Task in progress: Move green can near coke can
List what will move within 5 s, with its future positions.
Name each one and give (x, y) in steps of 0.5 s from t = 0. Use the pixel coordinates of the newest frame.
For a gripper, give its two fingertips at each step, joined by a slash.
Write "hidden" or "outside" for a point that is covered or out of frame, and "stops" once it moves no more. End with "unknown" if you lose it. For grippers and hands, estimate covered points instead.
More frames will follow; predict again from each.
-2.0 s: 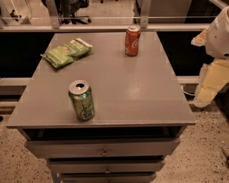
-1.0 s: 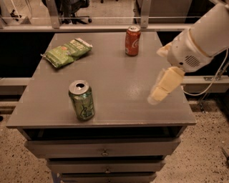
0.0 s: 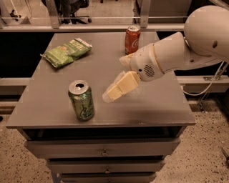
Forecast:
green soda can: (82, 100) (82, 100) (82, 100) (82, 100) (82, 100) (81, 100) (81, 100) (90, 94) (99, 87) (105, 82) (120, 70)
robot gripper with yellow fingers: (105, 99)/(121, 60) (104, 100)/(119, 60) (101, 107)/(112, 64) (94, 117)/(102, 70) (86, 120)/(93, 76) (76, 118)/(85, 81) (67, 117)/(77, 87) (74, 109)/(86, 81) (83, 100)/(96, 74) (89, 94)/(102, 69) (105, 79)/(117, 59)

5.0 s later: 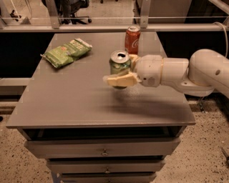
green soda can: (120, 70) (139, 51) (155, 38) (154, 38) (153, 41) (151, 43) (148, 43) stops
robot gripper with yellow fingers: (105, 79)/(117, 59) (125, 60)/(137, 41) (142, 45)/(152, 29) (141, 44)/(152, 30) (140, 45)/(151, 33) (139, 46)/(149, 35) (136, 45)/(147, 36) (135, 45)/(146, 36) (133, 45)/(146, 36) (135, 51)/(151, 33) (141, 53)/(161, 31)

